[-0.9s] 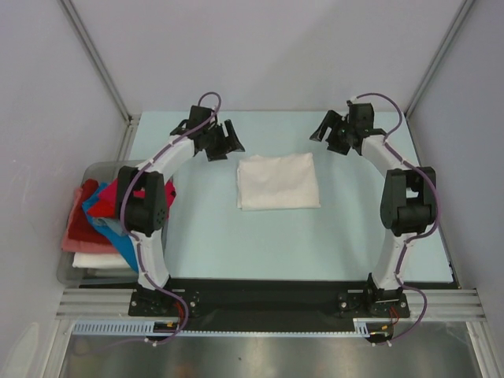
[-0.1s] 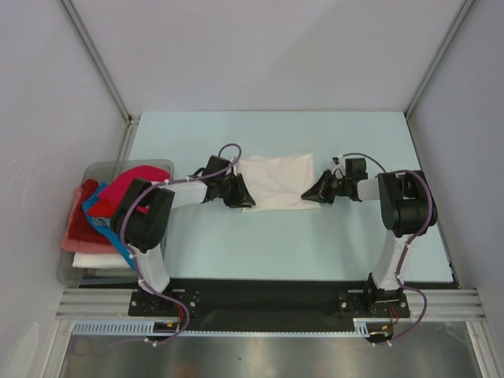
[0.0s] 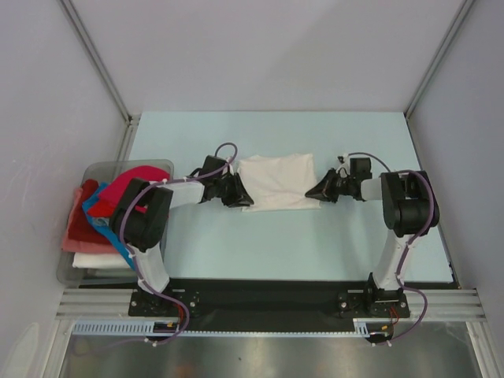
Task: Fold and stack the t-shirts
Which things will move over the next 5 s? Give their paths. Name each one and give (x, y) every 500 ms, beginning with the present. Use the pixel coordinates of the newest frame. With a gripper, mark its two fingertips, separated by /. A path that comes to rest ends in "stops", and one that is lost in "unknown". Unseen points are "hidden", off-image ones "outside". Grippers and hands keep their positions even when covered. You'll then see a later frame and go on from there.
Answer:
folded white t-shirt: (278, 183) (278, 183) (278, 183) (278, 183) (278, 183) (316, 179) (330, 178) (331, 178) (331, 178) (347, 179) (361, 179)
robot's left gripper: (249, 204)/(252, 202) (240, 181)/(246, 179) (245, 167)/(250, 164) (227, 167)/(241, 160) (220, 171)/(236, 165) (222, 179)/(237, 174) (218, 186)/(234, 182) (208, 185)/(226, 181) (206, 186)/(225, 182) (206, 187)/(225, 183) (196, 189)/(220, 184)
robot's right gripper: (307, 194)/(307, 194) (312, 166)/(312, 166) (304, 162)/(304, 162) (316, 155)/(324, 163) (308, 177)/(314, 180) (348, 178)/(352, 180) (366, 150)/(390, 160) (290, 172)/(308, 173) (274, 179)/(288, 180) (302, 186)/(316, 187) (297, 183)/(323, 182)

